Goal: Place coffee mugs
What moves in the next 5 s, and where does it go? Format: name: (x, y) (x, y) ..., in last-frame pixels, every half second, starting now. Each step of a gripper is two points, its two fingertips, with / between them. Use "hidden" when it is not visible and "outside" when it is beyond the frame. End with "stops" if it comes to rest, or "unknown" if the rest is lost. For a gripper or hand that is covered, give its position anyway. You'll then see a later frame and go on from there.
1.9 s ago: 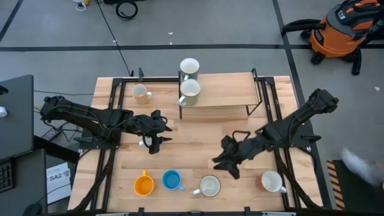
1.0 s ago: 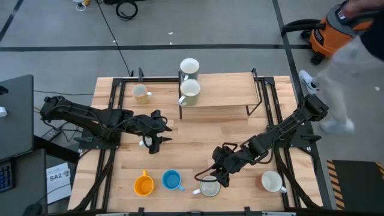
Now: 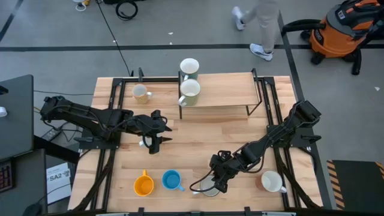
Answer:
mustard yellow mug with white interior: (209, 186) (210, 187) (210, 181) (214, 165) (223, 126) (220, 95) (216, 77) (215, 75) (213, 74) stops
robot's right gripper: (212, 180)/(214, 175) (213, 177)/(213, 176) (211, 174)/(212, 173) (216, 155)/(216, 154) (225, 116)/(225, 115) (227, 78)/(228, 77) (218, 68)/(218, 67) (218, 67)/(218, 66) (215, 67)/(215, 66) stops

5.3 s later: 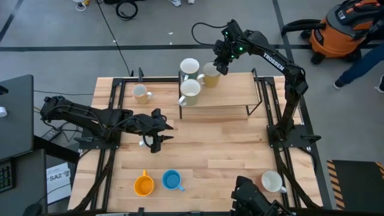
robot's right gripper: (213, 66)/(214, 63) (211, 58)/(212, 54) (225, 69)/(226, 66) (229, 77)/(230, 74) (221, 76)/(222, 72) (219, 74)/(220, 71) (228, 84)/(229, 81) (232, 102)/(233, 98) (244, 149)/(245, 145) (266, 168)/(266, 163) (269, 171)/(269, 167)

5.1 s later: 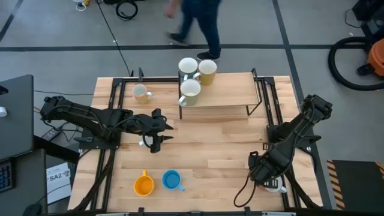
red mug with white interior: (270, 182) (270, 182) (270, 182) (270, 182) (268, 183) (247, 178) (219, 155) (214, 145) (215, 140) (221, 118) (222, 100)
robot's right gripper: (270, 172)/(270, 167) (269, 174)/(269, 170) (268, 173)/(267, 169) (268, 174)/(268, 170) (265, 176)/(264, 173) (249, 170)/(250, 169) (226, 148)/(228, 147) (222, 141)/(223, 140) (223, 139)/(224, 139) (232, 118)/(233, 117) (233, 88)/(234, 88)

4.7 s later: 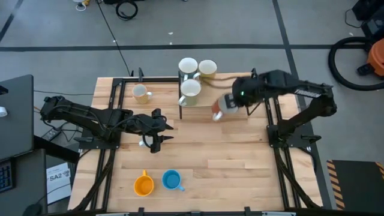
red mug with white interior: (225, 106) (220, 96) (217, 92) (216, 90) (214, 90) (213, 90) (212, 90) stops
robot's right gripper: (235, 103)/(236, 103) (230, 88)/(231, 88) (227, 86)/(228, 86) (223, 88)/(225, 88) (221, 87)/(223, 87) (220, 87)/(222, 86) (220, 86)/(222, 86) (219, 86)/(223, 86) (218, 85)/(222, 84) (213, 84)/(217, 84) (216, 84)/(220, 84)

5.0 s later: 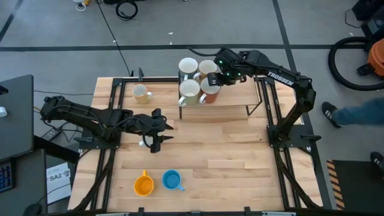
small pale orange mug with white handle: (141, 94) (141, 94) (141, 94) hidden (141, 94) (141, 94) (141, 95) (141, 96) (141, 98) (145, 102) (155, 113)
robot's left gripper: (173, 129)/(173, 137) (173, 129)/(173, 137) (172, 121)/(173, 129) (157, 94)/(160, 101) (141, 89)/(145, 94) (144, 94)/(148, 98) (144, 96)/(148, 100) (142, 95)/(146, 100) (144, 98)/(145, 98) (151, 104)/(151, 105) (154, 112)/(155, 113)
robot's right gripper: (216, 84)/(220, 84) (217, 83)/(221, 83) (225, 81)/(229, 81) (227, 110)/(230, 107) (221, 132)/(223, 129) (218, 140)/(220, 137) (217, 140)/(219, 137) (217, 140)/(219, 137) (217, 141)/(219, 137) (221, 148)/(223, 144) (225, 154)/(226, 150)

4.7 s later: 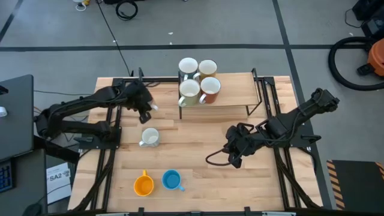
small pale orange mug with white handle: (147, 104) (161, 119) (178, 132) (187, 137) (189, 137) (190, 137) (193, 139) stops
robot's left gripper: (151, 108)/(152, 109) (161, 119)/(161, 120) (184, 142)/(184, 143) (190, 144)/(190, 145) (191, 142)/(191, 143) (192, 141)/(193, 144) (194, 139)/(196, 145) (194, 136)/(194, 143) (168, 130)/(168, 138) (157, 129)/(156, 136) (157, 129)/(157, 136)
robot's right gripper: (223, 151)/(224, 147) (225, 154)/(226, 150) (225, 153)/(226, 149) (223, 151)/(225, 147) (223, 151)/(225, 147) (223, 151)/(225, 147) (223, 151)/(225, 147) (223, 152)/(224, 147) (218, 150)/(220, 144) (203, 153)/(207, 147) (198, 153)/(203, 147)

